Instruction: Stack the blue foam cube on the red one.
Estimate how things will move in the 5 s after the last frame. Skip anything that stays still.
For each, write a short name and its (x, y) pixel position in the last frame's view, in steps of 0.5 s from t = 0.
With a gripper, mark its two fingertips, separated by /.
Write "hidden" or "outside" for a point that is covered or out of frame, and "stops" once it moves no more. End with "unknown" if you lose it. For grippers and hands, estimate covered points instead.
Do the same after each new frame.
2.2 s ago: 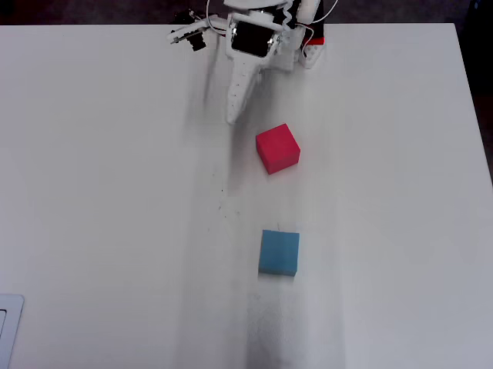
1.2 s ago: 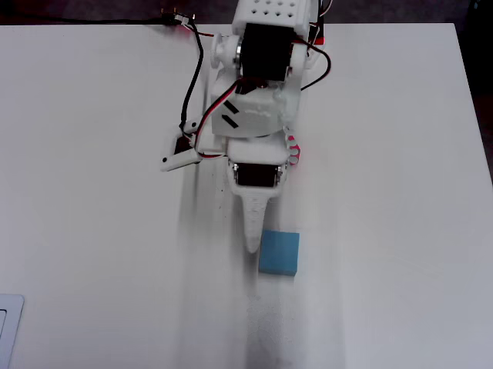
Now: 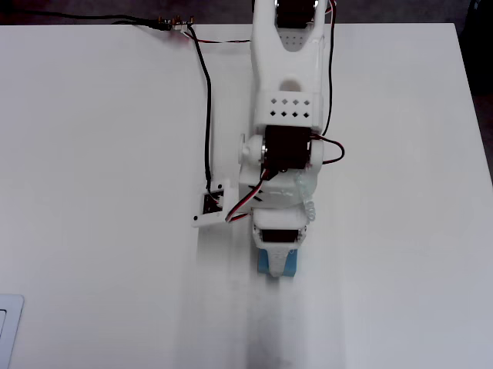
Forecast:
blue foam cube: (279, 252) (276, 227) (272, 174) (281, 137) (282, 127) (274, 131) (271, 134) stops
gripper: (280, 242)/(279, 254) (278, 237)/(276, 247) (268, 161)/(265, 170) (277, 121)/(275, 128) (281, 114)/(279, 122) (272, 124)/(270, 131) (269, 129)/(267, 136) (270, 126)/(265, 138) (277, 105)/(273, 116) (279, 79)/(278, 80) (282, 84)/(281, 85)

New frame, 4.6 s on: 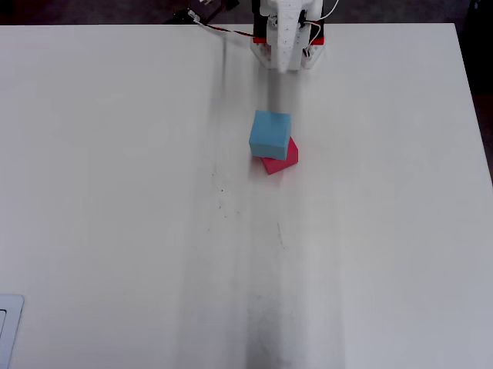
gripper: (281, 78)/(280, 79) (282, 90)/(282, 91) (297, 104)/(297, 105) (298, 110)/(298, 111) (295, 110)/(295, 112) (295, 110)/(295, 112) (295, 110)/(295, 112) (293, 110)/(293, 113) (294, 111)/(295, 114) (296, 115)/(296, 118) (302, 123)/(302, 124)

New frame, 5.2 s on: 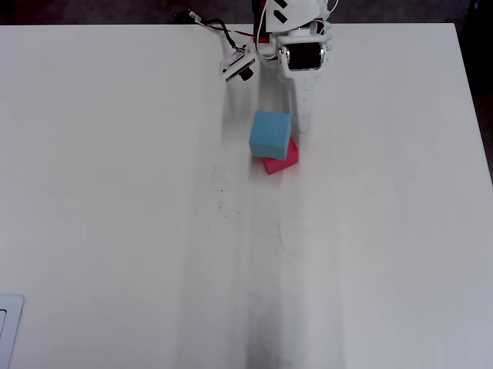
gripper: (302, 123)/(302, 124) (302, 123)/(303, 125) (302, 124)/(303, 126) (302, 124)/(303, 127) (302, 124)/(303, 127) (303, 129)/(304, 131) (296, 132)/(297, 134) (291, 132)/(291, 135) (288, 132)/(287, 135) (292, 132)/(292, 135) (292, 135)/(292, 136)

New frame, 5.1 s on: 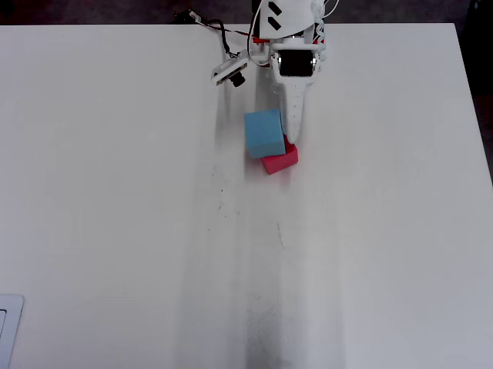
gripper: (292, 135)/(292, 136) (295, 135)/(296, 137) (300, 135)/(301, 137) (301, 138)/(302, 139) (301, 139)/(302, 140) (299, 136)/(300, 138) (297, 131)/(298, 134) stops

